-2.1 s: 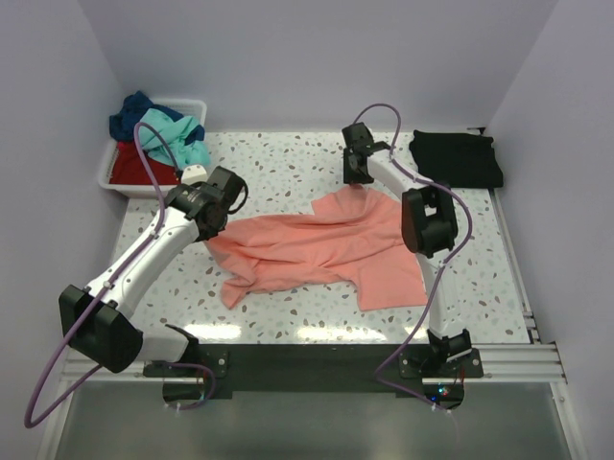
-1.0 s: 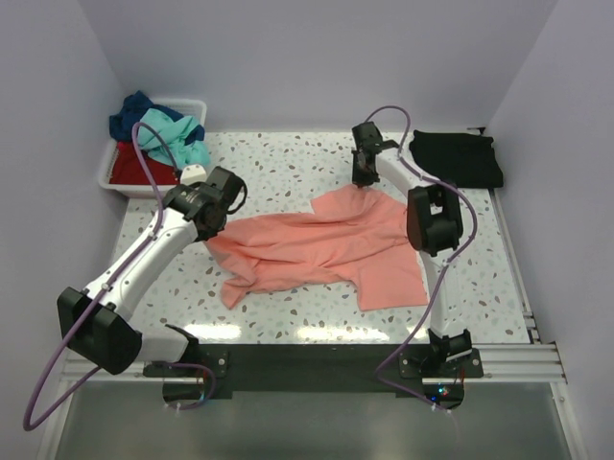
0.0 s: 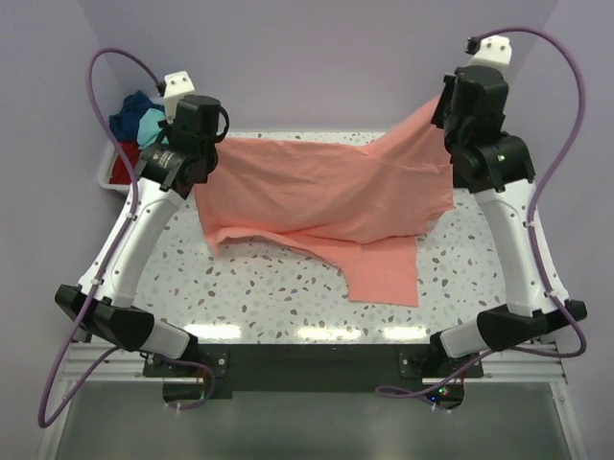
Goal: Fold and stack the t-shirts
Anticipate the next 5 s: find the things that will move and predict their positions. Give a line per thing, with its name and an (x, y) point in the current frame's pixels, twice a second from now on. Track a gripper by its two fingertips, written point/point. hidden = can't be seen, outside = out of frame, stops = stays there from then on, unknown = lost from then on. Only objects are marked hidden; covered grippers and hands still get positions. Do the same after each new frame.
salmon pink t-shirt: (336, 196) (350, 158) (348, 162) (337, 192) (341, 180) (341, 142) (344, 171) (338, 243) (327, 244) stops
robot's left gripper: (187, 141)/(187, 141) (173, 70)/(173, 70) (115, 76)/(115, 76) (123, 61)/(123, 61) (149, 49)/(149, 49) (112, 56)/(112, 56) (85, 59)/(85, 59) (205, 117)/(205, 117) (239, 158)/(239, 158) (213, 165)/(236, 163) (212, 169)/(239, 166)
robot's right gripper: (450, 99)/(450, 99) (539, 56)/(539, 56) (603, 69)/(603, 69) (588, 56)/(588, 56) (528, 42)/(528, 42) (600, 63)/(600, 63) outside (460, 84)/(460, 84) (383, 132)/(383, 132) (374, 122)/(394, 123) (390, 151)/(412, 153)

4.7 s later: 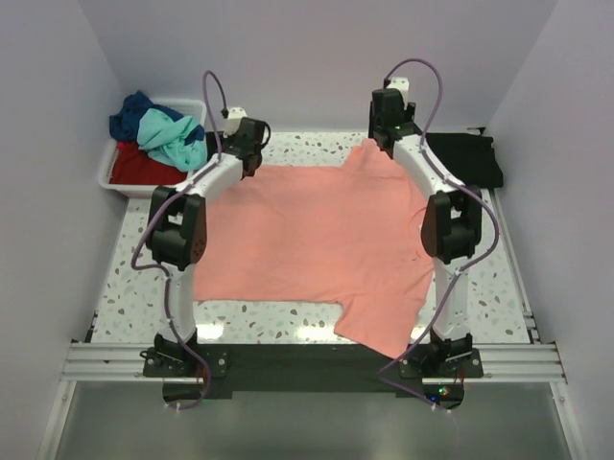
salmon pink t-shirt: (324, 241) (324, 241) (324, 241) (324, 239) (321, 227) (319, 217) stops
robot's left gripper: (209, 160)/(234, 157) (218, 198)/(245, 196) (224, 219)/(251, 216) (222, 221)/(248, 217) (218, 206)/(243, 200) (218, 201)/(243, 195) (196, 212)/(224, 203) (188, 246)/(214, 236) (190, 268)/(205, 260) (186, 274)/(200, 265) (188, 266)/(197, 259)
robot's right gripper: (382, 129)/(403, 131) (391, 188)/(413, 190) (383, 228)/(404, 229) (376, 226)/(395, 227) (372, 213)/(392, 215) (376, 206)/(394, 208) (395, 203)/(417, 207) (395, 251)/(417, 255) (391, 275)/(412, 279) (389, 274)/(409, 278) (387, 277)/(407, 281)

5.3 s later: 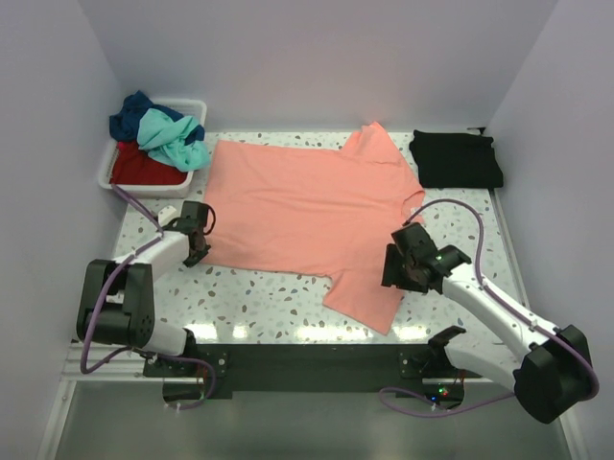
robot's left gripper: (193, 260)/(195, 258) (195, 260)/(195, 260) (197, 259)/(197, 259) (197, 259)/(197, 259) (196, 255)/(196, 255) (191, 253)/(191, 253) (188, 259)/(188, 259) (185, 271)/(185, 271) (192, 270)/(192, 270) (190, 245)/(190, 245) (193, 237)/(193, 237)
robot's right gripper: (384, 283)/(405, 286) (386, 291)/(406, 295) (379, 313)/(393, 314) (380, 324)/(394, 325) (380, 323)/(380, 323) (391, 307)/(391, 307) (403, 295)/(403, 295) (411, 297)/(411, 297) (405, 272)/(405, 272) (416, 251)/(416, 251) (414, 226)/(414, 226)

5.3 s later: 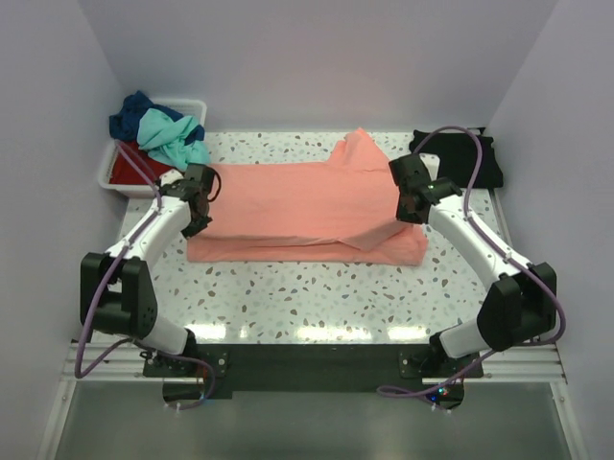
robot's left gripper: (191, 233)/(191, 233) (192, 226)/(192, 226) (188, 214)/(205, 204) (229, 228)/(247, 223) (236, 235)/(253, 230) (235, 231)/(253, 226) stops
robot's right gripper: (412, 217)/(412, 217) (405, 212)/(405, 212) (393, 201)/(407, 204) (374, 241)/(385, 242) (357, 241)/(367, 241) (358, 244)/(359, 244) (358, 232)/(358, 232) (345, 212)/(352, 211) (356, 204)/(365, 204) (365, 232)/(373, 231) (360, 228)/(367, 228)

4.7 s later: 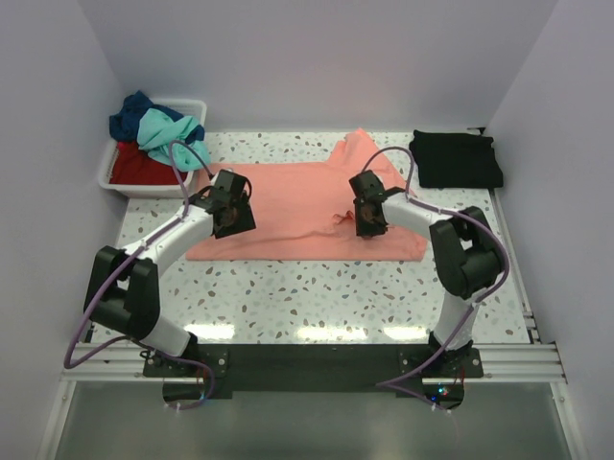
salmon pink t-shirt: (313, 207) (313, 207) (313, 207) (313, 207) (313, 207) (313, 207) (320, 213) (326, 220) (326, 227) (324, 236) (324, 236)
robot's left gripper: (231, 233)/(250, 228) (230, 232)/(249, 227) (230, 233)/(249, 227) (229, 234)/(248, 229) (219, 239)/(239, 233) (215, 253)/(235, 246) (211, 256)/(231, 248) (210, 268)/(229, 259) (207, 285)/(225, 276) (203, 285)/(222, 275) (217, 208)/(240, 200)
robot's right gripper: (363, 234)/(370, 234) (359, 223)/(366, 223) (361, 212)/(367, 212) (355, 192)/(360, 191) (372, 215)/(381, 214) (384, 234)/(394, 235) (394, 245)/(404, 246) (406, 254)/(414, 255) (404, 261)/(411, 263) (408, 265)/(416, 267) (408, 211)/(417, 214)

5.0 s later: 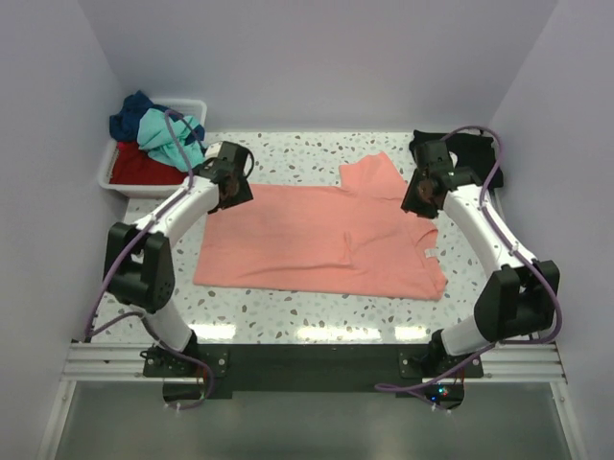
robot's left gripper: (217, 208)/(240, 200) (221, 183)/(241, 178) (207, 183)/(223, 176) (213, 180)/(224, 176) (211, 186)/(221, 182) (214, 184)/(214, 184) (214, 188)/(214, 188) (221, 187)/(221, 187) (222, 195)/(222, 195) (224, 199)/(224, 199) (223, 201)/(223, 201)
robot's right gripper: (407, 211)/(417, 214) (392, 205)/(401, 208) (384, 207)/(392, 209) (381, 204)/(389, 206) (380, 206)/(387, 208) (381, 206)/(388, 208) (383, 206)/(390, 208) (385, 174)/(393, 176) (386, 169)/(394, 170) (385, 149)/(393, 150) (378, 151)/(387, 152)

